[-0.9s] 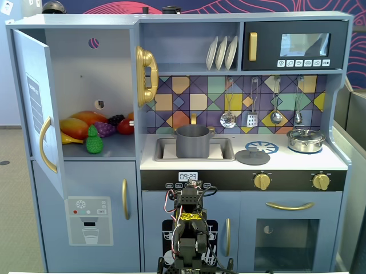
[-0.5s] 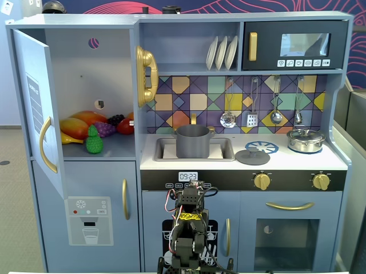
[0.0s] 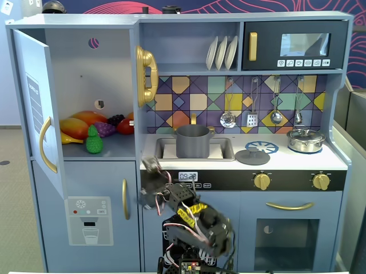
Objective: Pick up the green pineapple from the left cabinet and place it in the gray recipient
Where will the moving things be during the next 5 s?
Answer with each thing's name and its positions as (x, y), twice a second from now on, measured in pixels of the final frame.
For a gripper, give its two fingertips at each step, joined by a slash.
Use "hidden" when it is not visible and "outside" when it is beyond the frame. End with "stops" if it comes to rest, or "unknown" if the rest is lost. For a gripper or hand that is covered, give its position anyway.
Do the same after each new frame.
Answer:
green toy pineapple: (94, 140) (94, 140) (94, 140) (94, 140) (94, 140) (93, 137) (114, 129) (148, 121) hidden hidden hidden
black robot gripper: (138, 200)/(141, 197) (104, 156)/(123, 150) (93, 151)/(114, 143) (86, 149)/(107, 142) (83, 149)/(103, 143) (82, 144)/(101, 139) (104, 135)/(122, 130) (148, 124)/(165, 120) (174, 119)/(191, 118) (184, 126)/(200, 126) (184, 143)/(198, 143)

